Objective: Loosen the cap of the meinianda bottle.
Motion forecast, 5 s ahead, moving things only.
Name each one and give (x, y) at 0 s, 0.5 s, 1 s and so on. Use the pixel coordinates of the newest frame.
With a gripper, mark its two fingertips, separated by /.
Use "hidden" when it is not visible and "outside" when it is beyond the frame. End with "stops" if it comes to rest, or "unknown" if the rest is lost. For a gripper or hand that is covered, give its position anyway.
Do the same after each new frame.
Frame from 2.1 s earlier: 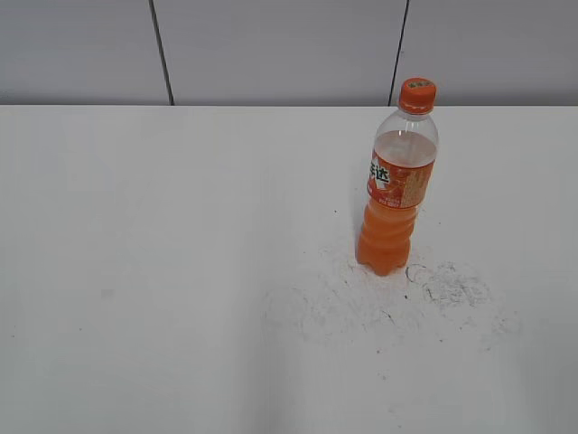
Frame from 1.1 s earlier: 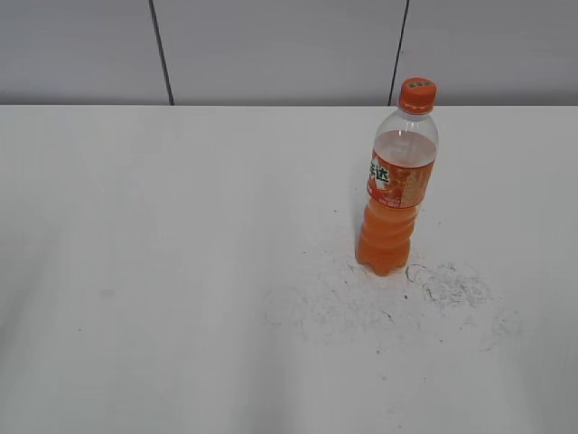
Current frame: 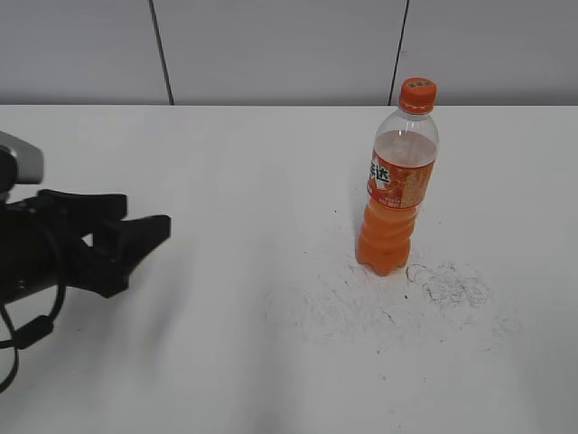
robot's left gripper: (118, 189)/(155, 208) (247, 195)/(267, 222) (310, 188)/(320, 217) (319, 184)/(331, 212) (350, 200)/(363, 236) (384, 214)/(395, 254) (402, 214)/(414, 254) (412, 219)/(424, 256) (412, 221)/(423, 253) (413, 222)/(423, 254) (416, 229)/(425, 263)
robot's right gripper: outside outside outside outside outside outside outside outside outside outside (572, 82)/outside

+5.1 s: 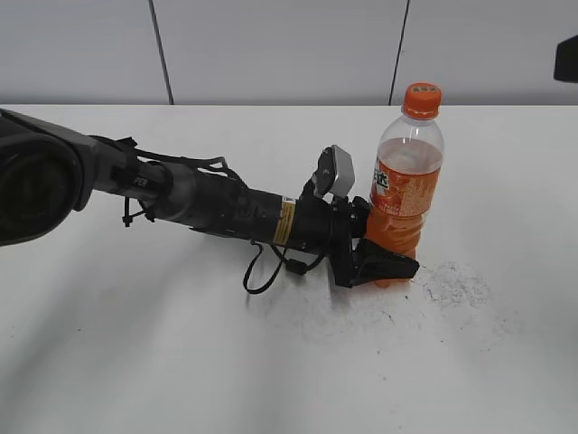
robot's left gripper: (417, 231)/(425, 264) (420, 242)/(425, 277) stops
robot's right gripper: (557, 68)/outside (520, 20)/(557, 40) (437, 57)/(486, 60) (406, 105)/(450, 105) (416, 111)/(435, 106) (423, 114)/(429, 98) (408, 94)/(446, 97) (410, 110)/(435, 111) (417, 118)/(422, 102) (402, 96)/(449, 98) (415, 104)/(436, 103)

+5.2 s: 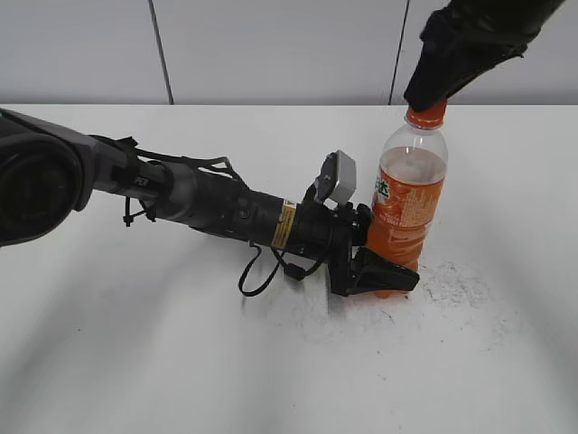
robot's right gripper: (419, 107)/(435, 99) (416, 102)/(448, 87) (413, 113)/(440, 114) (420, 121)/(426, 105) (400, 112)/(444, 114) (422, 115)/(440, 107) (406, 119)/(440, 104) (415, 112)/(440, 112) (418, 120)/(424, 104) (409, 111)/(444, 113) (419, 119)/(427, 104)

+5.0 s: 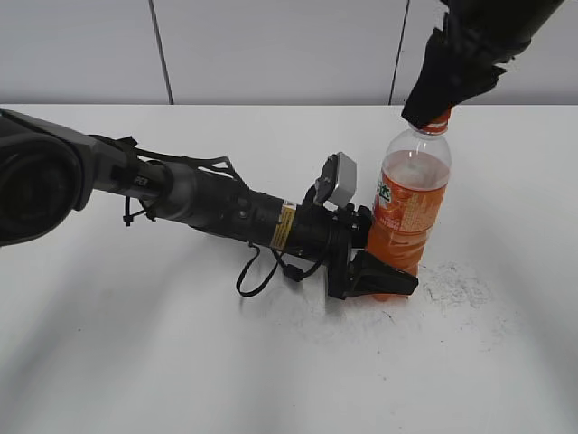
orange bottle cap: (432, 110) (433, 109) (434, 108) (449, 90) (557, 42) (541, 137) (524, 232) (509, 285) (496, 285) (484, 285) (483, 285)
robot's left gripper: (421, 248)/(424, 284) (421, 248)/(424, 284) (422, 248)/(424, 284) (422, 248)/(424, 284) (422, 249)/(424, 284) (422, 249)/(424, 284) (422, 249)/(424, 285) (422, 249)/(424, 285) (422, 251)/(423, 287) (421, 252)/(422, 288) (390, 238)/(389, 280)
robot's right gripper: (418, 119)/(428, 105) (404, 113)/(443, 107) (411, 110)/(436, 110) (421, 94)/(443, 91) (522, 48)/(550, 41) (541, 238)/(571, 233) (477, 279)/(502, 280) (488, 273)/(513, 276) (477, 279)/(500, 282) (473, 284)/(517, 289) (491, 266)/(538, 271)

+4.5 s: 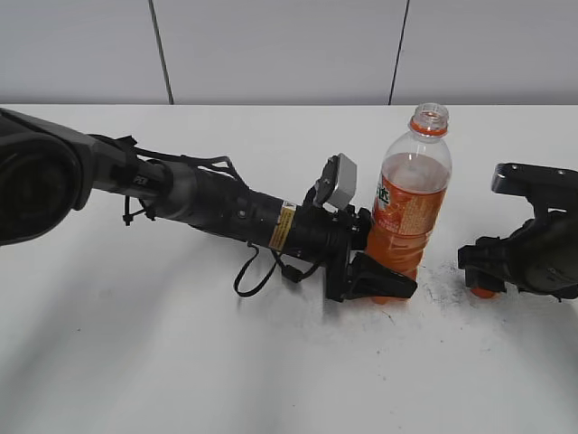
orange soda bottle: (406, 209) (398, 204) stops
robot's left gripper: (421, 252)/(422, 288) (391, 238)/(391, 280) (356, 233)/(351, 272) (319, 177)/(326, 207) (280, 152)/(298, 176) (214, 163)/(248, 174) (137, 178)/(178, 194) (52, 145)/(100, 164) outside outside outside
robot's right gripper: (472, 284)/(515, 289) (490, 270)/(537, 275) (494, 255)/(541, 261) (498, 250)/(546, 255) (529, 228)/outside outside outside outside outside stops

